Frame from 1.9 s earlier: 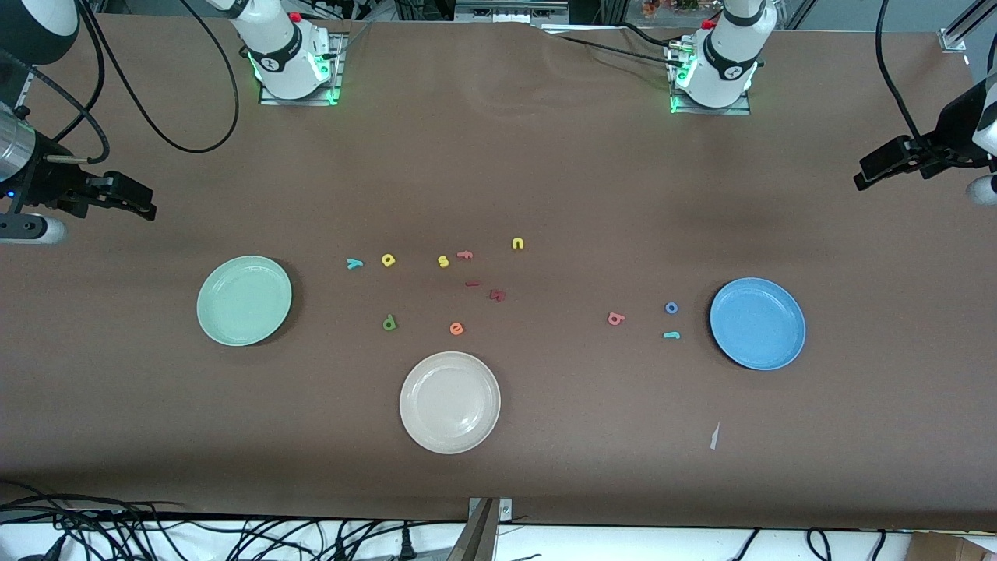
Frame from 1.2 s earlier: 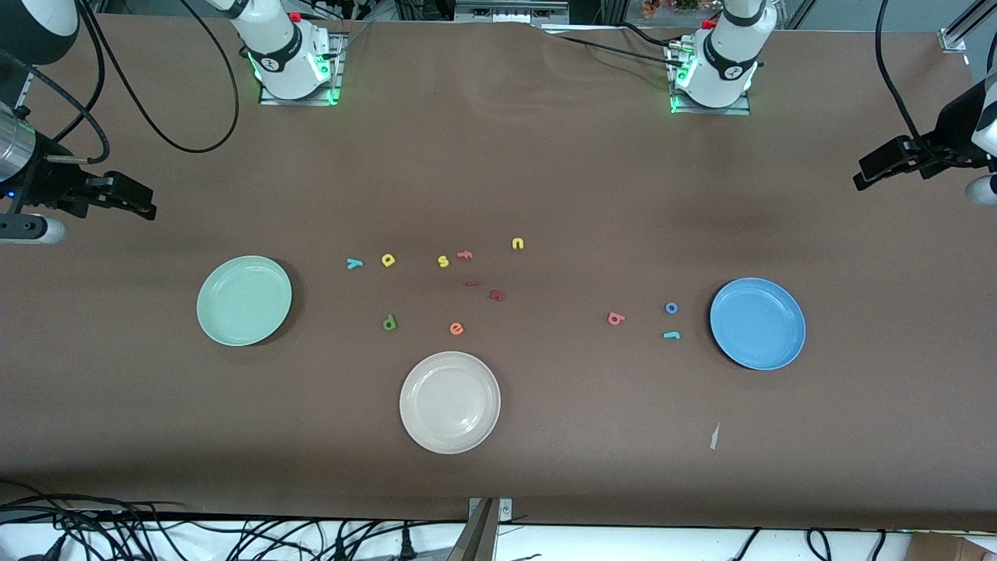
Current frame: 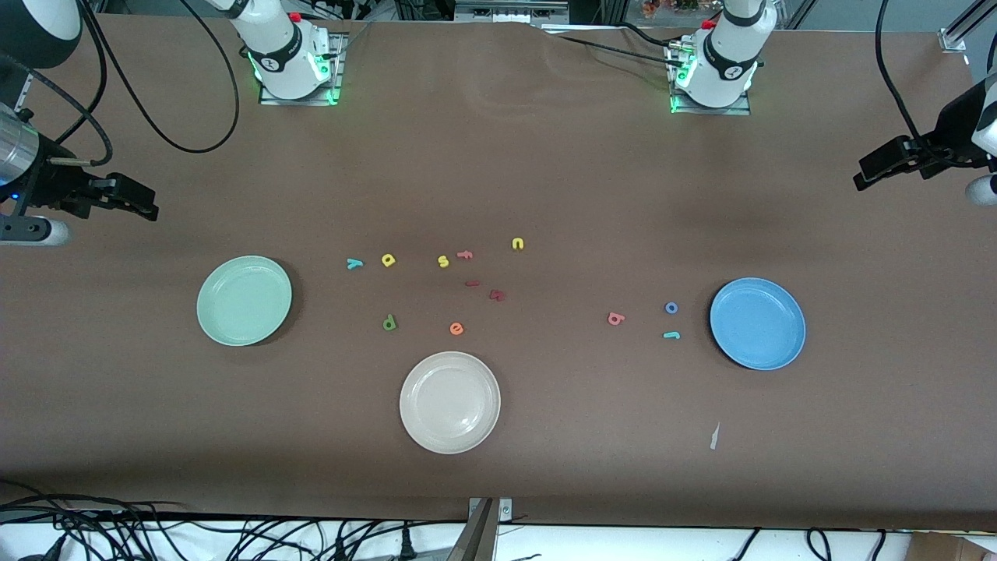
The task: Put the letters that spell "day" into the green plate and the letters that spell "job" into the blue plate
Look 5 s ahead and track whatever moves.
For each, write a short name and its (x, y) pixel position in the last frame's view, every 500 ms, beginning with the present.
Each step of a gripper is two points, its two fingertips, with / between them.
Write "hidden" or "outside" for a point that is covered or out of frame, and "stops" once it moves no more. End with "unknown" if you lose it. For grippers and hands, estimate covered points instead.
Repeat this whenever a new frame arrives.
robot's left gripper: (858, 183)/(918, 173) (857, 183)/(917, 173) (857, 183)/(917, 173) (852, 185)/(913, 176) (837, 202)/(897, 194) (802, 211)/(859, 205) (730, 270)/(782, 269) (683, 298)/(729, 298) (664, 285)/(708, 287) (659, 290)/(701, 291) (652, 294)/(692, 295)
robot's right gripper: (92, 213)/(153, 215) (134, 242)/(191, 242) (188, 252)/(241, 249) (239, 243)/(288, 240) (294, 244)/(338, 241) (319, 257)/(359, 253) (335, 268)/(374, 263) (336, 272)/(371, 268) stops

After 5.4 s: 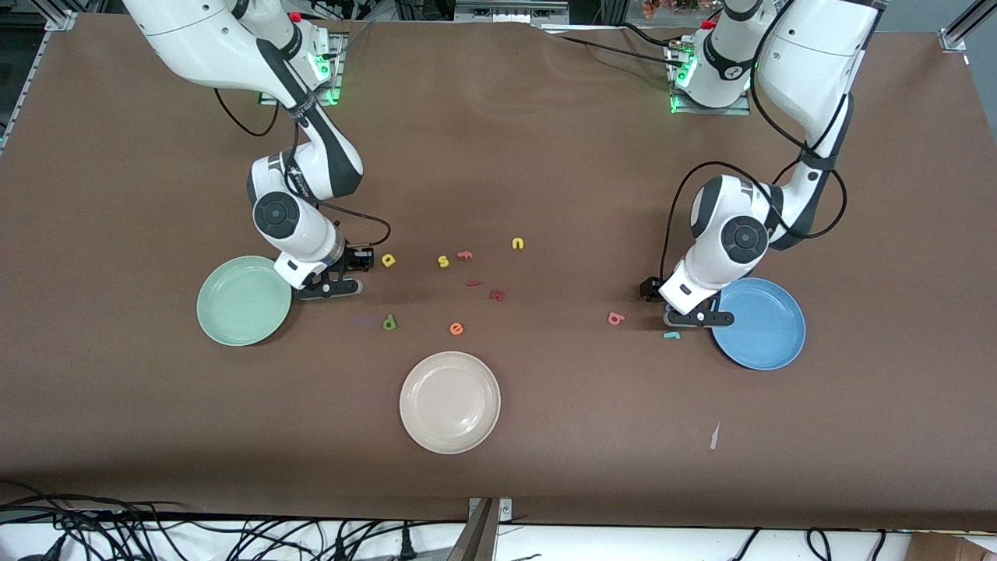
robot's left gripper: (647, 297)/(687, 299) (647, 302)/(681, 303) (658, 306)/(670, 306) (664, 312)/(676, 312) (728, 311)/(741, 313) (724, 306)/(757, 313) (674, 315)/(707, 327) (660, 325)/(694, 337) (654, 325)/(687, 338) (658, 331)/(682, 340) (662, 334)/(676, 340)
robot's right gripper: (343, 271)/(365, 268) (345, 270)/(362, 268) (346, 270)/(361, 268) (343, 270)/(358, 268) (294, 290)/(310, 291) (252, 306)/(268, 307) (266, 300)/(307, 300) (320, 283)/(361, 281) (346, 270)/(386, 265) (358, 267)/(396, 255) (364, 266)/(401, 252)

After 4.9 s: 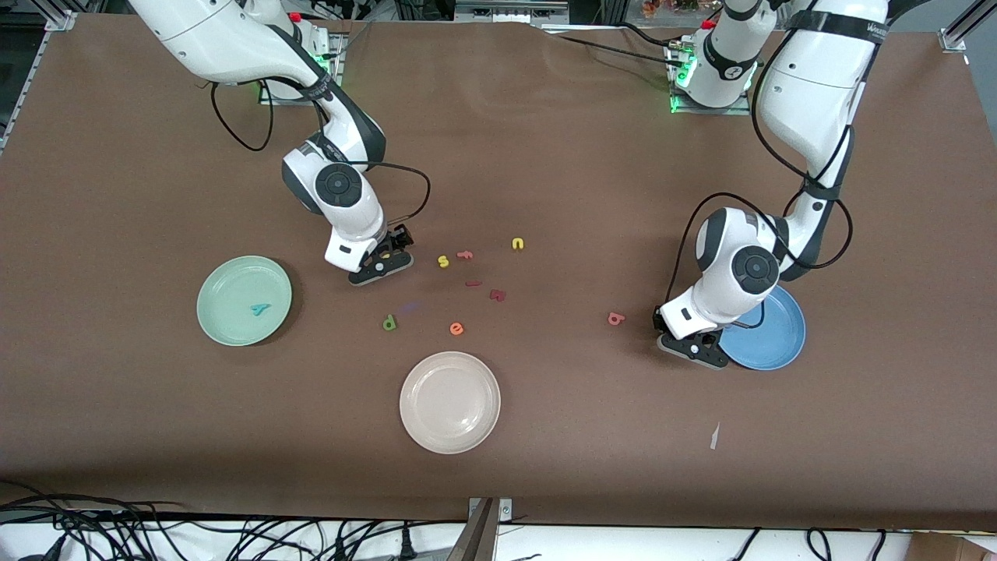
robot's left gripper: (662, 334)/(676, 340) (667, 337)/(682, 343) (722, 329)/(738, 335) (747, 317)/(776, 331) (684, 316)/(715, 334) (617, 310)/(649, 324) (602, 316)/(633, 330) (606, 319)/(632, 330) (608, 321)/(631, 331) (609, 322)/(624, 329) (610, 323)/(622, 328)
robot's right gripper: (363, 267)/(400, 252) (367, 265)/(400, 252) (374, 265)/(398, 255) (381, 263)/(396, 257) (384, 263)/(395, 258) (378, 268)/(389, 264) (345, 278)/(357, 276) (277, 296)/(290, 296) (256, 304)/(281, 303) (265, 307)/(308, 306) (319, 309)/(362, 307)

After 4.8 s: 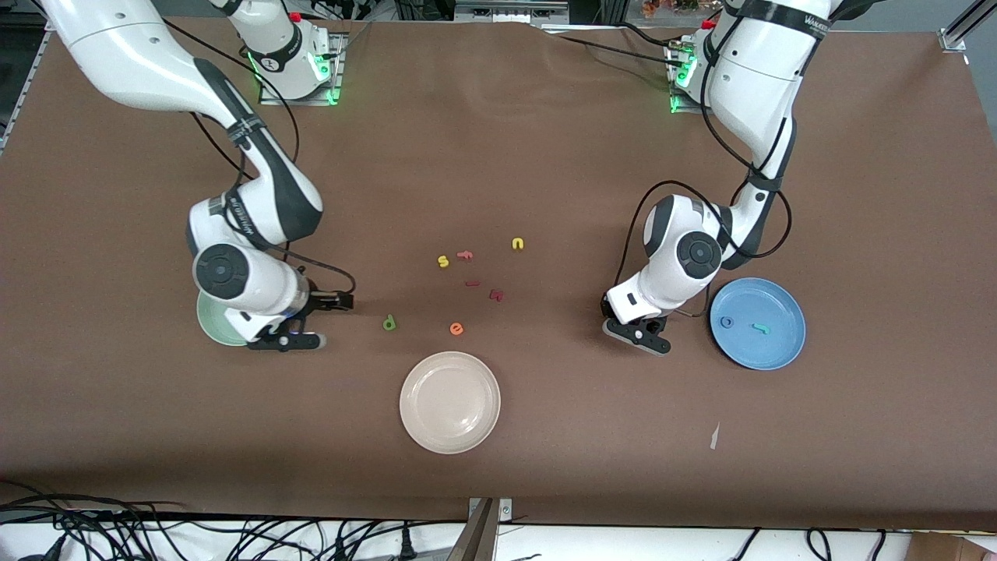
green letter d: (389, 323) (389, 323) (389, 323) (389, 323) (389, 323) (389, 323) (389, 323) (389, 323) (386, 323) (353, 328) (300, 322)
robot's left gripper: (610, 322)/(622, 328) (626, 327)/(638, 332) (696, 322)/(709, 326) (734, 302)/(747, 306) (741, 290)/(767, 299) (749, 281)/(788, 293) (789, 261)/(834, 274) (833, 189)/(891, 205) (882, 118)/(954, 132) (865, 142)/(933, 156) (858, 159)/(923, 162)
robot's right gripper: (302, 307)/(345, 307) (345, 314)/(386, 310) (360, 319)/(399, 307) (365, 323)/(400, 309) (372, 325)/(400, 313) (375, 327)/(398, 317) (378, 327)/(395, 319) (380, 326)/(393, 321) (381, 326)/(392, 322) (349, 331)/(361, 327) (288, 317)/(301, 314)

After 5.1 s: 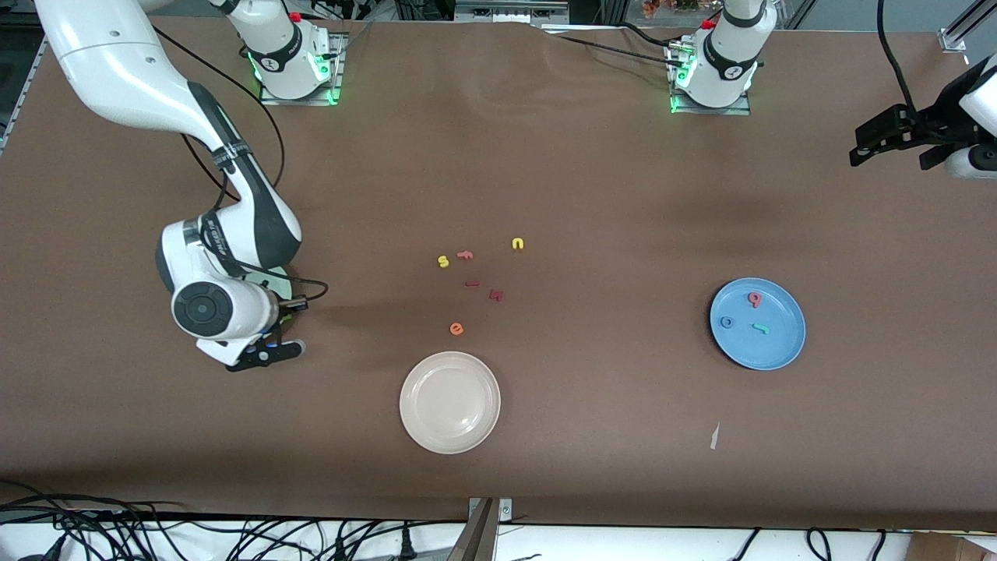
green letter d: (287, 319) (266, 303) stops
robot's right gripper: (275, 312)/(288, 309) (249, 304)/(261, 300) (234, 300)/(258, 294) (202, 276)/(250, 265) (171, 247)/(223, 235) (141, 223)/(202, 214) (111, 201)/(173, 198) (97, 199)/(158, 197) stops

